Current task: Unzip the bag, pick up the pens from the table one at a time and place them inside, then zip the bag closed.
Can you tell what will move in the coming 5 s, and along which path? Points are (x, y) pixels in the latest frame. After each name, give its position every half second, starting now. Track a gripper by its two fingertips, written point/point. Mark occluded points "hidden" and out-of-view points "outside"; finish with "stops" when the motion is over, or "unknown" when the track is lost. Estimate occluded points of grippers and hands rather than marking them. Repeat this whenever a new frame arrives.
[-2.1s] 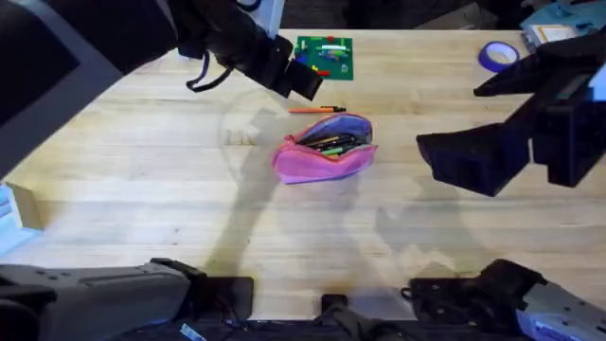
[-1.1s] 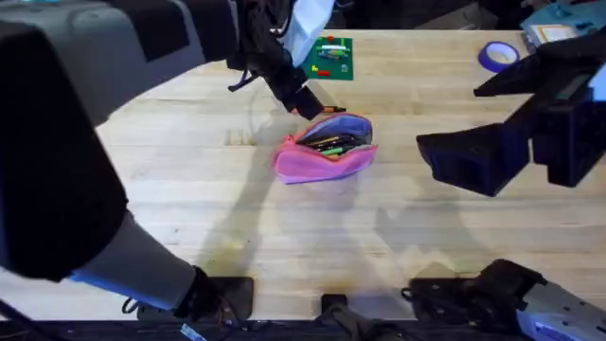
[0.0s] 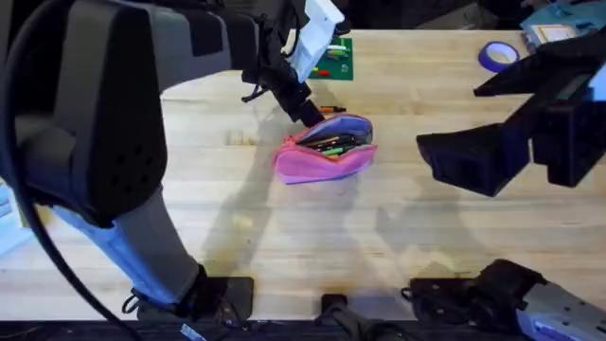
orange pen with black clip: (317, 110) (317, 110) (317, 110) (318, 111) (315, 104) (315, 88) (329, 90) (345, 116) (347, 128) (342, 135) (336, 141)
robot's left gripper: (300, 89)/(319, 117) (304, 99)/(322, 124) (309, 104)/(319, 118) (315, 111)/(316, 112) (313, 105)/(313, 105) (308, 82)/(308, 82) (319, 84)/(319, 84) (349, 117)/(349, 117) (343, 135)/(343, 135) (329, 143)/(329, 143) (314, 128)/(343, 152)

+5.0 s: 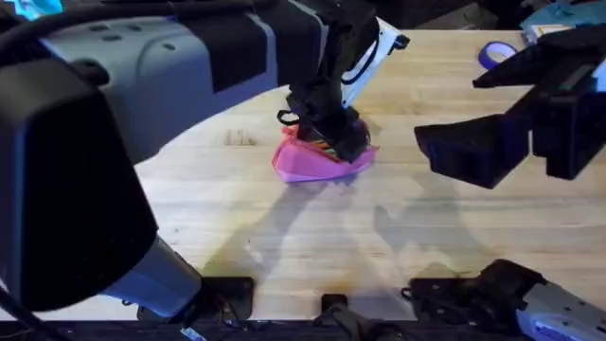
robot's left gripper: (314, 128)/(343, 152) (314, 126)/(345, 154) (292, 104)/(327, 134) (259, 100)/(294, 132) (235, 101)/(267, 132) (223, 110)/(248, 150) (213, 118)/(236, 155) (218, 115)/(237, 156) (232, 119)/(246, 157) stops
robot's right gripper: (417, 122)/(474, 79) (417, 122)/(475, 79) (417, 122)/(475, 79) (417, 122)/(475, 79) (417, 122)/(475, 79) (419, 120)/(478, 77) (420, 120)/(479, 77) (420, 120)/(478, 77) (419, 118)/(479, 81) (420, 124)/(479, 89) (382, 123)/(434, 95)

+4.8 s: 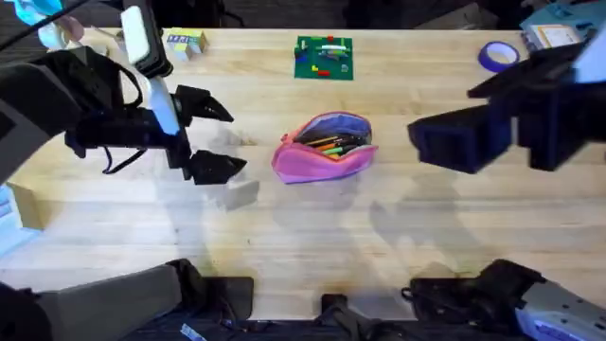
robot's right gripper: (409, 120)/(467, 89) (355, 118)/(404, 94) (311, 117)/(357, 90) (286, 138)/(329, 109) (268, 135)/(311, 105) (249, 136)/(290, 110) (253, 141)/(295, 120) (255, 146)/(292, 127) (279, 136)/(285, 133) (282, 132)/(282, 132) (279, 129)/(279, 129)

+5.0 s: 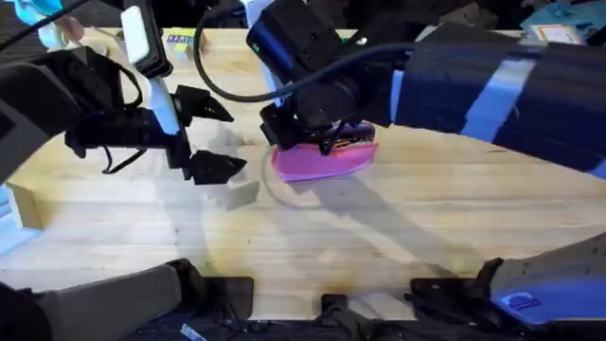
robot's left gripper: (233, 118)/(247, 157) (241, 119)/(255, 156) (240, 120)/(253, 157) (254, 128)/(266, 168) (271, 131)/(280, 168) (283, 137)/(288, 165) (285, 148)/(285, 149) (285, 149)/(285, 149) (287, 149)/(287, 149) stops
robot's right gripper: (279, 129)/(279, 129) (280, 128)/(280, 128) (279, 128)/(279, 128) (279, 127)/(279, 127) (279, 127)/(279, 127) (279, 127)/(279, 127) (279, 128)/(279, 128) (310, 122)/(310, 122) (342, 117)/(343, 117) (374, 108)/(374, 108) (387, 110)/(387, 110)

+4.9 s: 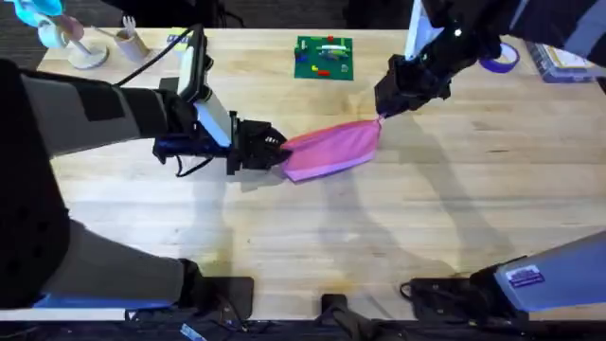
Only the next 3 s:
robot's left gripper: (290, 149)/(290, 149) (290, 149)/(290, 149) (287, 150)/(287, 151) (286, 150)/(286, 151) (283, 131)/(289, 168) (259, 89)/(278, 127) (222, 104)/(256, 139)
robot's right gripper: (385, 109)/(385, 109) (395, 121)/(395, 121) (407, 101)/(436, 108) (429, 96)/(485, 99) (445, 91)/(506, 91) (452, 112)/(516, 96) (459, 123)/(525, 110)

